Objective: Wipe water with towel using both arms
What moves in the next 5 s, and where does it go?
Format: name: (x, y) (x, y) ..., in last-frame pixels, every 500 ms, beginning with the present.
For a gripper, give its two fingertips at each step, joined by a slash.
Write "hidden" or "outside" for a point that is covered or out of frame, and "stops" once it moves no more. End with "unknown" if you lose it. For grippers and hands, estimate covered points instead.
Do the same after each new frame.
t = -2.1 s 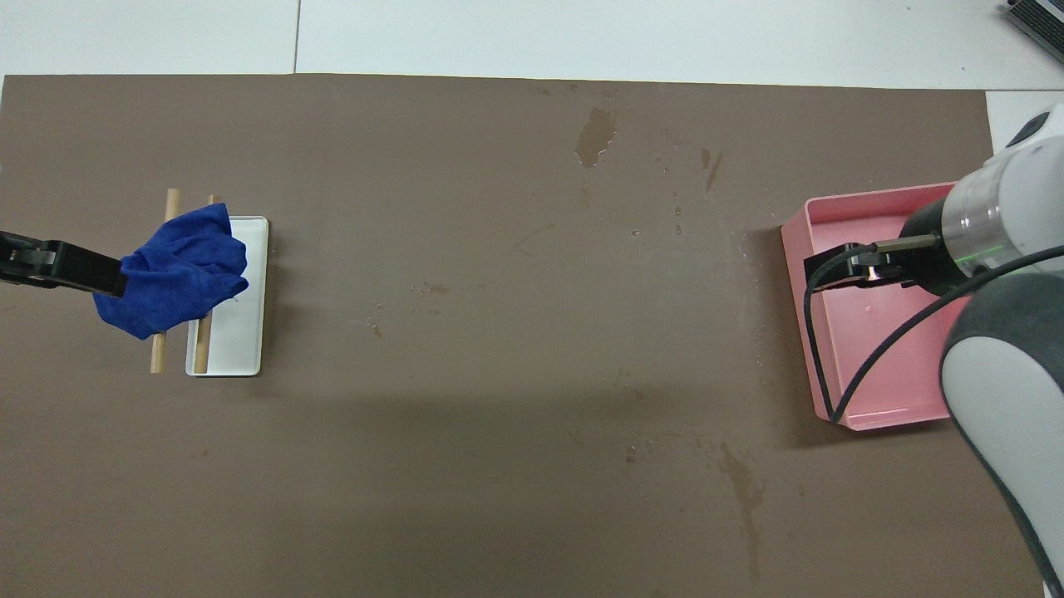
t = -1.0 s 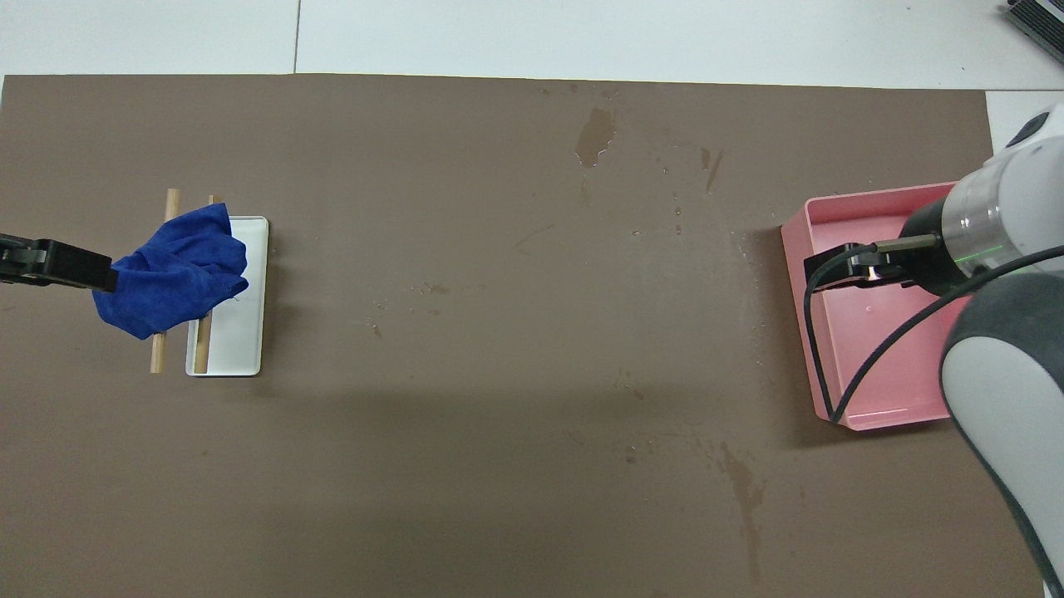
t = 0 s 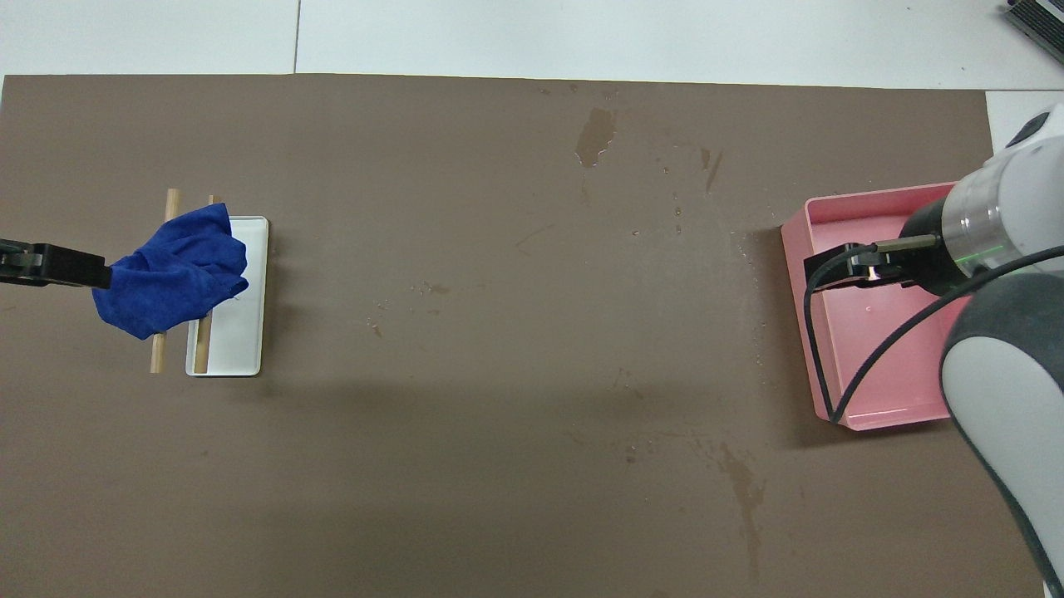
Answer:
blue towel: (176, 274) (176, 274) (176, 274) (176, 274) (176, 274) (177, 274) (170, 276) (146, 281) (171, 277) (238, 280) (362, 285)
robot's left gripper: (98, 276)/(6, 271) (97, 276)/(7, 271) (107, 275)/(18, 270) (139, 277)/(58, 271) (145, 263)/(70, 258) (167, 277)/(103, 272) (150, 279)/(135, 278) (116, 261)/(103, 261) (137, 249)/(125, 252) (210, 253)/(197, 257) (362, 259)/(348, 260)
robot's right gripper: (899, 277)/(813, 282) (899, 277)/(813, 282) (899, 277)/(813, 282) (899, 277)/(813, 282) (899, 277)/(813, 282) (899, 277)/(813, 282) (899, 277)/(813, 282) (899, 277)/(813, 282) (899, 277)/(813, 282) (906, 269)/(820, 272) (842, 236)/(762, 231)

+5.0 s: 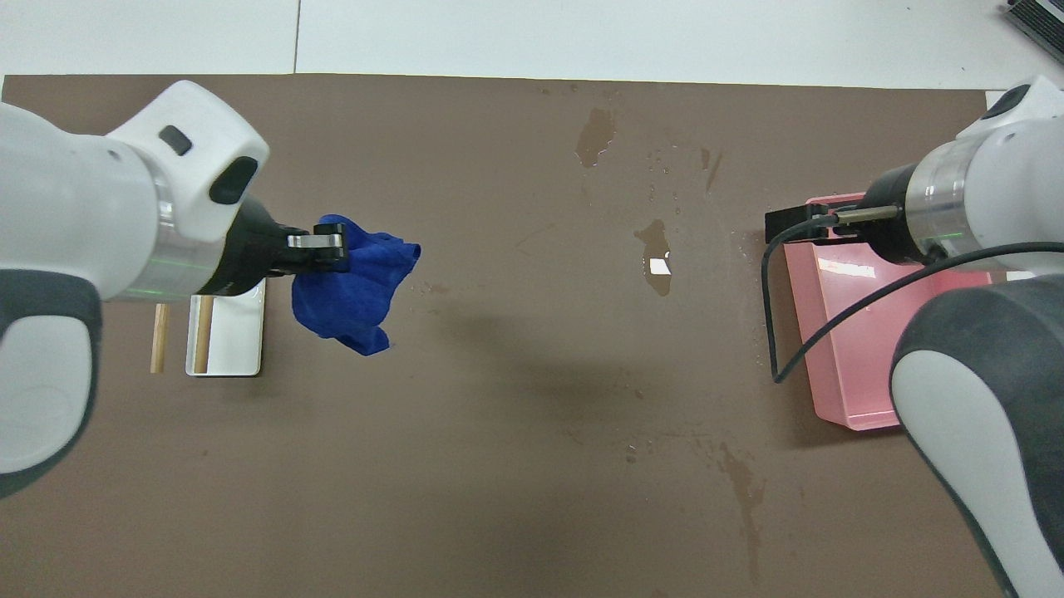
blue towel: (351, 284) (479, 300) (534, 300) (555, 298) (557, 304) (575, 340) (664, 331) (695, 287) (669, 268) (664, 249) (658, 235)
robot's left gripper: (348, 258)/(334, 260) (467, 277)/(453, 276) (541, 267)/(526, 265) (562, 265)/(547, 263) (564, 259)/(548, 258) (580, 260)/(510, 253) (466, 287)/(380, 287) (359, 311)/(276, 309) (254, 283)/(169, 283) (247, 278)/(161, 278) (203, 280)/(112, 275)
robot's right gripper: (853, 231)/(771, 232) (719, 245)/(674, 179) (580, 277)/(550, 198) (564, 306)/(533, 240) (550, 298)/(544, 286) (571, 327)/(565, 320) (689, 306)/(681, 304) (682, 261)/(675, 262) (680, 239)/(674, 241) (656, 221)/(650, 223) (651, 203)/(644, 205)

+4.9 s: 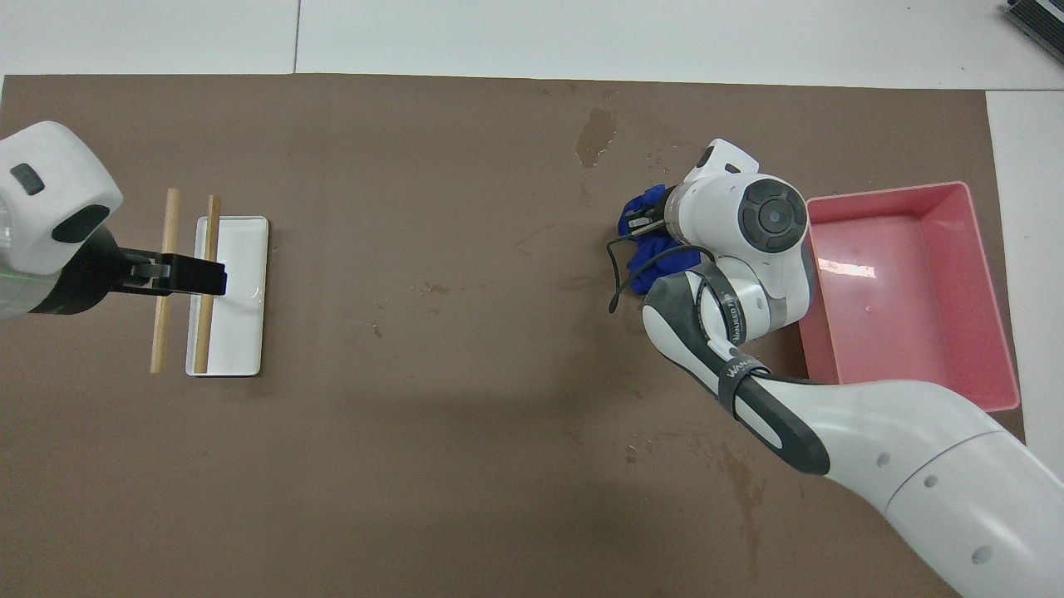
blue towel: (660, 241) (656, 224) (658, 229) (662, 257) (688, 321) (732, 378) (789, 402) (1003, 324) (936, 288) (859, 307) (859, 311)
robot's left gripper: (220, 280)/(131, 276) (164, 280)/(66, 273) (144, 280)/(43, 271) (143, 278)/(44, 271) (125, 278)/(26, 271) (132, 287)/(34, 281) stops
robot's right gripper: (652, 210)/(646, 212) (647, 189)/(641, 191) (649, 205)/(643, 207) (654, 231)/(648, 233) (687, 318)/(681, 320) (749, 389)/(743, 391) (845, 391)/(837, 394) (1023, 320)/(1013, 325) (960, 269)/(952, 274) (993, 239)/(948, 268) (1045, 200)/(958, 251)

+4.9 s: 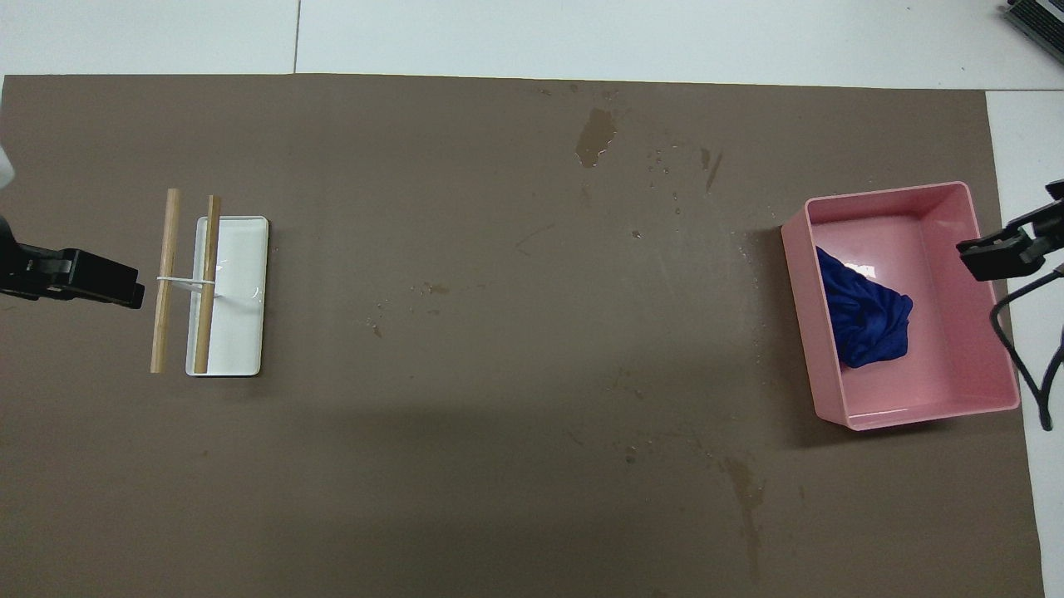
robot's right gripper: (1056, 194)/(975, 247) (949, 235)/(850, 257) (963, 240)/(868, 254) (909, 266)/(818, 264) (924, 263)/(833, 262) (946, 267)/(854, 269) (955, 276)/(862, 280) (949, 282)/(857, 285) (935, 305)/(844, 310) (983, 293)/(894, 297) (985, 293)/(896, 298)

